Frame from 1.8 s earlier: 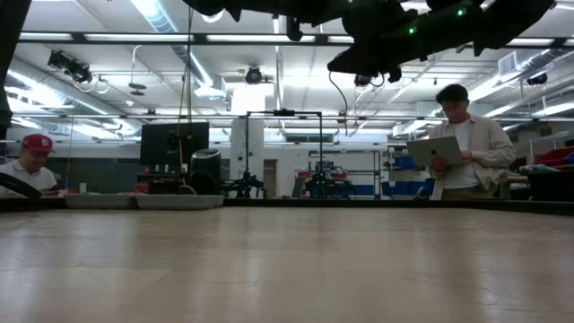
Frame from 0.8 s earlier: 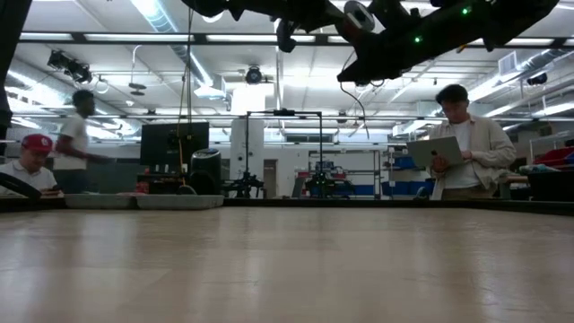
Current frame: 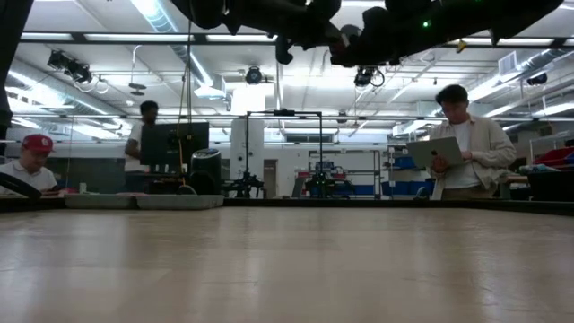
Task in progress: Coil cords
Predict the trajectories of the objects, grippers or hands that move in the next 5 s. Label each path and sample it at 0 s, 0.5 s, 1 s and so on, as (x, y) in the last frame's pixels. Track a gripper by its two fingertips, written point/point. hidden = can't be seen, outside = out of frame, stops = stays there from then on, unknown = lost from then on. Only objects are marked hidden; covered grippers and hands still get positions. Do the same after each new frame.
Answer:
black spool of red and black cord: (351, 44) (351, 52) (346, 40) (341, 34) (339, 36) (336, 39) (349, 26) (352, 17) (343, 12) (337, 11) (337, 15)
robot's left gripper: (344, 35)/(344, 35) (346, 43)/(346, 43) (343, 30)/(343, 30) (335, 22)/(335, 22) (339, 20)/(339, 20) (339, 20)/(339, 20) (328, 15)/(330, 8) (336, 33)/(337, 23) (331, 67)/(336, 57) (332, 85)/(337, 76) (333, 81)/(333, 80)
robot's right gripper: (330, 61)/(333, 62) (354, 40)/(357, 42) outside (369, 6)/(369, 12) (353, 22)/(353, 28) (343, 36)/(343, 37) (352, 34)/(352, 35) (363, 13)/(363, 13) (353, 4)/(353, 4) (347, 6)/(347, 6) (347, 0)/(347, 0)

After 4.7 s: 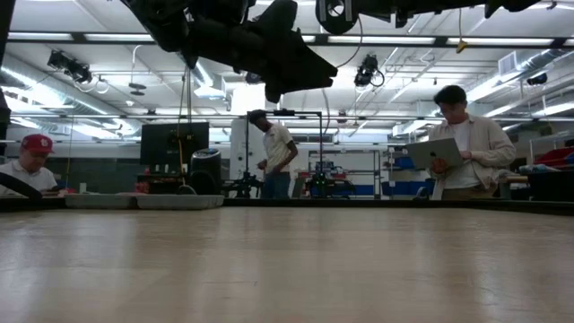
black spool of red and black cord: (336, 12) (337, 17) (338, 22) (342, 40) (342, 58) (330, 67) (319, 61) (313, 48) stops
robot's left gripper: (332, 84)/(336, 75) (333, 81)/(333, 81) (302, 88)/(302, 88) (286, 59)/(286, 59) (296, 28)/(296, 28) (311, 31)/(311, 31) (327, 36)/(327, 36) (329, 52)/(330, 51) (323, 66)/(326, 63) (321, 69)/(325, 66) (320, 69)/(320, 69)
robot's right gripper: (347, 6)/(347, 6) (347, 1)/(347, 1) (347, 3)/(347, 3) (348, 28)/(348, 28) (353, 45)/(353, 45) (340, 58)/(340, 58) (324, 52)/(324, 52) (323, 40)/(323, 40) (323, 39)/(323, 39) (323, 36)/(323, 36) (322, 27)/(322, 27)

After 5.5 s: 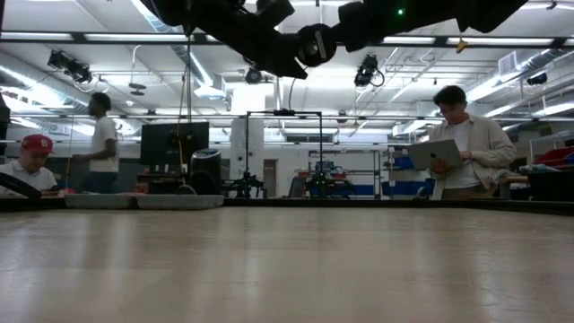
black spool of red and black cord: (315, 45) (322, 60) (325, 62) (325, 63) (328, 47) (332, 25) (335, 35) (329, 14) (327, 8) (326, 5) (321, 4)
robot's left gripper: (307, 75)/(307, 75) (308, 73)/(308, 73) (308, 70)/(311, 71) (306, 66)/(308, 67) (307, 41)/(309, 39) (306, 31)/(306, 28) (308, 24)/(309, 21) (310, 21)/(310, 17) (313, 10)/(314, 7) (316, 6)/(316, 6) (309, 10)/(309, 10)
robot's right gripper: (324, 32)/(324, 32) (332, 52)/(332, 52) (334, 53)/(334, 53) (332, 56)/(332, 56) (336, 27)/(336, 27) (338, 23)/(338, 23) (340, 31)/(340, 31) (337, 11)/(337, 11) outside outside outside/(365, 1)

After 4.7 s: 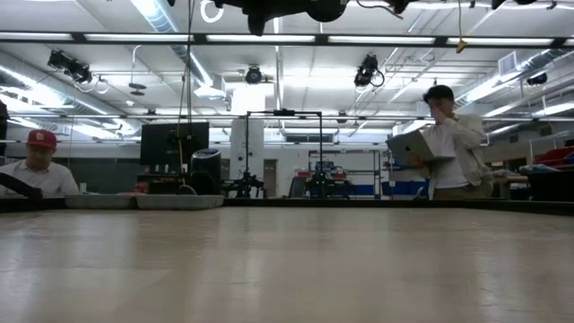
black spool of red and black cord: (326, 4) (318, 4) (311, 4) (305, 3) (302, 1) (303, 1) (305, 2) (304, 1) hidden (304, 1) (307, 4)
robot's left gripper: (315, 5)/(315, 5) (307, 11)/(307, 11) (297, 12)/(297, 12) (298, 2)/(298, 2) outside outside outside outside outside outside (299, 7)/(299, 7)
robot's right gripper: outside (366, 12)/(368, 15) (373, 2)/(376, 4) outside outside outside outside outside outside (312, 4)/(312, 4) outside

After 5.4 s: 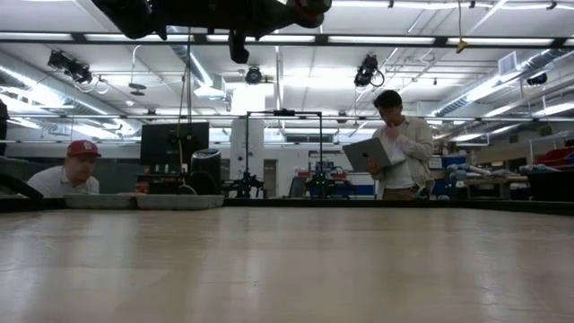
robot's left gripper: (300, 16)/(300, 16) (302, 25)/(302, 25) (302, 25)/(302, 25) (301, 18)/(301, 18) (296, 4)/(296, 4) stops
robot's right gripper: outside outside outside outside outside outside (340, 7)/(340, 6) (345, 26)/(345, 24) (350, 14)/(351, 11) outside outside

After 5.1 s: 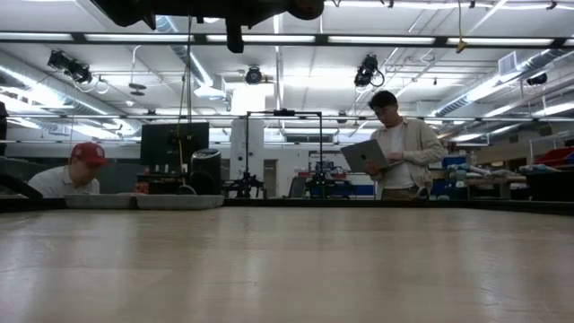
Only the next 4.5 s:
black spool of red and black cord: (306, 4) (306, 4) (306, 4) (305, 3) (303, 1) (303, 2) (306, 8) (310, 18) (308, 20) (302, 16)
robot's left gripper: (294, 2)/(294, 2) (294, 2)/(294, 2) (294, 1)/(294, 1) outside outside outside (292, 5)/(292, 5) (299, 25)/(299, 25) (298, 30)/(298, 30) (289, 18)/(289, 18)
robot's right gripper: outside outside outside (348, 9)/(348, 9) (319, 10)/(319, 10) (318, 4)/(318, 4) outside outside outside outside

